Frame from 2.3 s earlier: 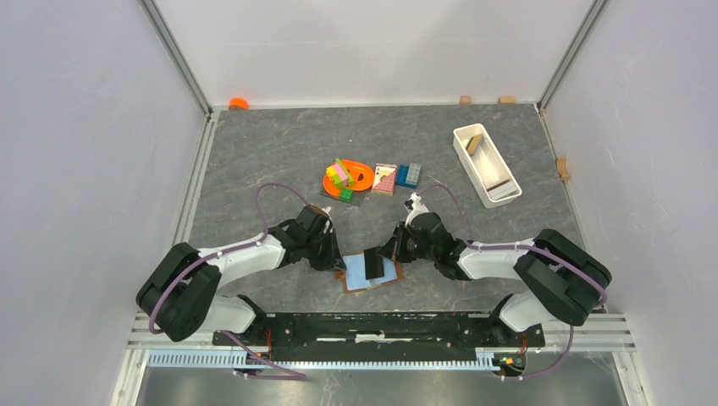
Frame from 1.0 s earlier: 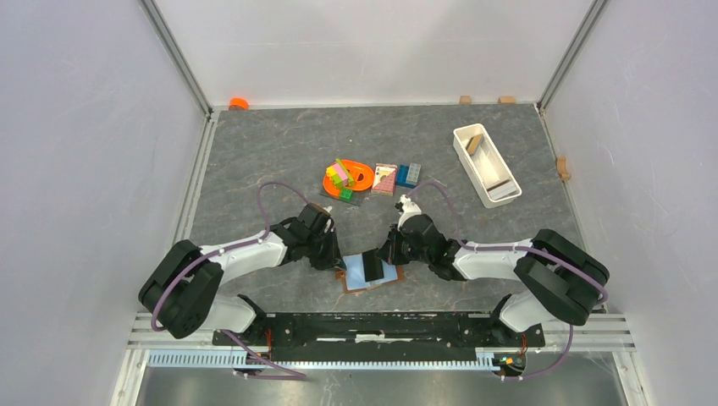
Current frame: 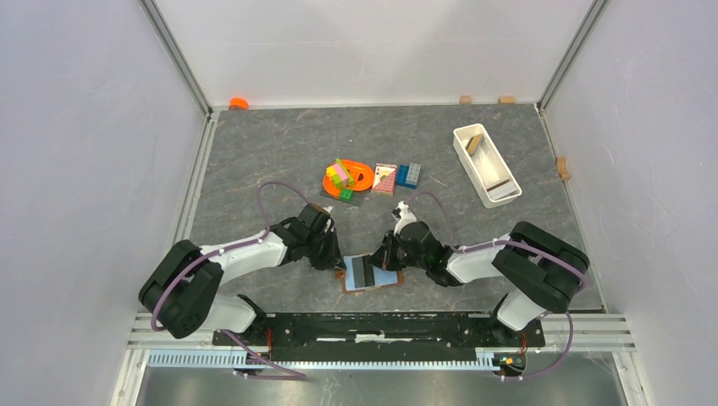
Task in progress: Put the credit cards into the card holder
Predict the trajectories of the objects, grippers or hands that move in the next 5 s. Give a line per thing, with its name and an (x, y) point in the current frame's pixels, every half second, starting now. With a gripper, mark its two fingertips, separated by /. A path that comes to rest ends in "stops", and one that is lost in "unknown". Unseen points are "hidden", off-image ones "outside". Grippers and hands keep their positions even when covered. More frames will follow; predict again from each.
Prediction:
robot's left gripper: (344, 267)/(344, 267) (345, 268)/(345, 268) (345, 268)/(345, 268) (342, 270)/(346, 270) (341, 271)/(346, 270) (329, 248)/(354, 245) (309, 200)/(338, 203) (305, 204)/(334, 208) stops
robot's right gripper: (368, 262)/(368, 262) (366, 264)/(368, 264) (368, 268)/(376, 266) (358, 272)/(366, 270) (355, 273)/(361, 272) (394, 221)/(420, 216) (453, 165)/(478, 169) (473, 143)/(491, 149) (473, 145)/(485, 150) stops

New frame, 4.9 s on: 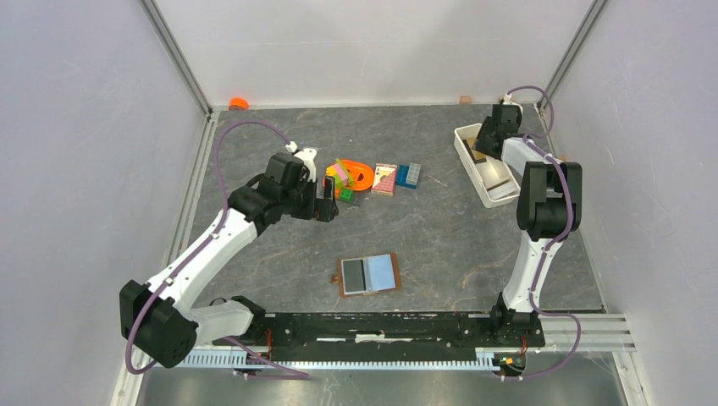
gold credit card with black stripe: (498, 185) (498, 185) (498, 185) (498, 185) (498, 185) (498, 185) (499, 184) (506, 174) (501, 166) (490, 165) (480, 165)
white rectangular tray: (487, 165) (487, 165) (487, 165) (487, 165) (487, 165) (487, 165) (487, 164) (487, 157) (480, 152) (467, 154) (457, 156)
tan card stack: (475, 149) (475, 149) (475, 149) (475, 149) (475, 149) (475, 149) (474, 149) (471, 144) (460, 141) (446, 143) (434, 146)
robot's right gripper: (479, 146)/(489, 150) (489, 150)/(502, 155) (506, 186)/(518, 194) (518, 196)/(526, 202) (520, 198)/(528, 204) (517, 190)/(525, 196) (521, 192)/(523, 193) (530, 176)/(531, 177) (522, 167)/(523, 167) (502, 164)/(503, 164) (497, 154)/(510, 156)

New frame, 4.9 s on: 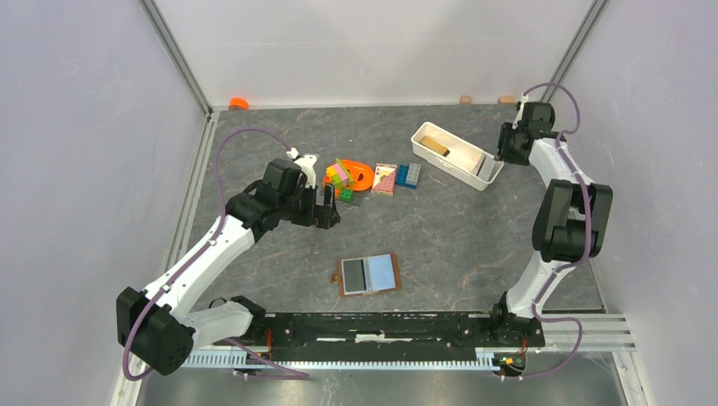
robot's right gripper: (497, 158)/(509, 160) (479, 150)/(497, 153) (478, 163)/(497, 167) (474, 166)/(493, 170) (472, 165)/(490, 170) (473, 159)/(489, 166) (484, 164)/(487, 165) (493, 159)/(493, 159) (485, 166)/(491, 168) stops

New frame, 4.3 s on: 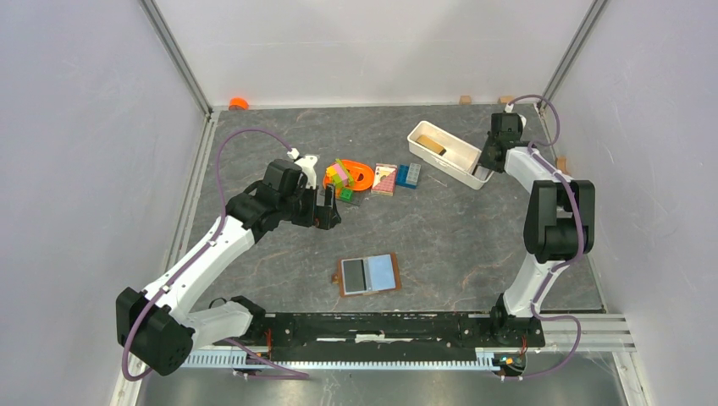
gold credit card with black stripe: (477, 165) (477, 165) (477, 166) (476, 166) (475, 166) (475, 166) (475, 166) (474, 165) (468, 168) (450, 178) (427, 194)
robot's left gripper: (312, 214)/(339, 220) (312, 214)/(339, 220) (313, 215)/(340, 221) (313, 216)/(340, 221) (313, 216)/(340, 222) (313, 217)/(340, 222) (313, 217)/(341, 222) (313, 217)/(341, 222) (314, 217)/(341, 223) (316, 216)/(343, 222) (366, 227)/(382, 236)
robot's right gripper: (485, 164)/(491, 166) (488, 163)/(488, 163) (491, 165)/(491, 165) (485, 162)/(486, 162) (477, 162)/(481, 163) (471, 163)/(476, 165) (469, 162)/(476, 164) (472, 159)/(474, 159) (481, 155)/(481, 155) (478, 155)/(478, 155) (421, 196)/(421, 196)

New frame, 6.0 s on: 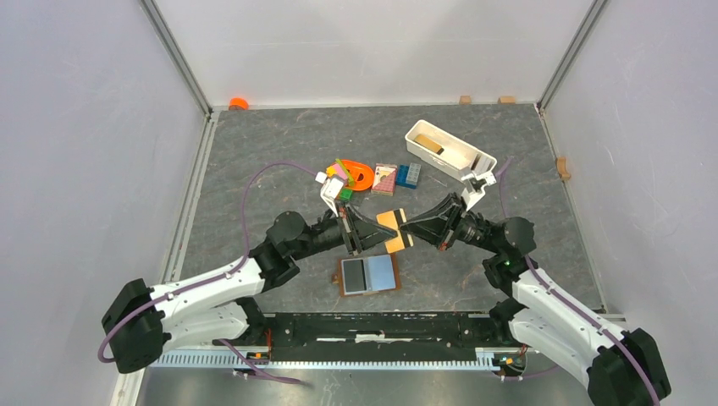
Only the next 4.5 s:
gold credit card with black stripe: (395, 230) (372, 258) (355, 279) (352, 283) (352, 283) (352, 283) (351, 278) (355, 276) stops
robot's left gripper: (397, 231)/(397, 231) (377, 258)/(377, 258) (355, 281)/(355, 281) (353, 283)/(353, 283) (352, 283)/(352, 283) (353, 283)/(353, 283) (353, 279)/(353, 279) (356, 277)/(356, 277) (358, 275)/(358, 275) (362, 273)/(362, 273)
robot's right gripper: (399, 225)/(399, 225) (406, 238)/(418, 233) (403, 278)/(411, 276) (397, 280)/(403, 280) (392, 280)/(396, 280) (393, 282)/(393, 282) (394, 279)/(394, 279) stops

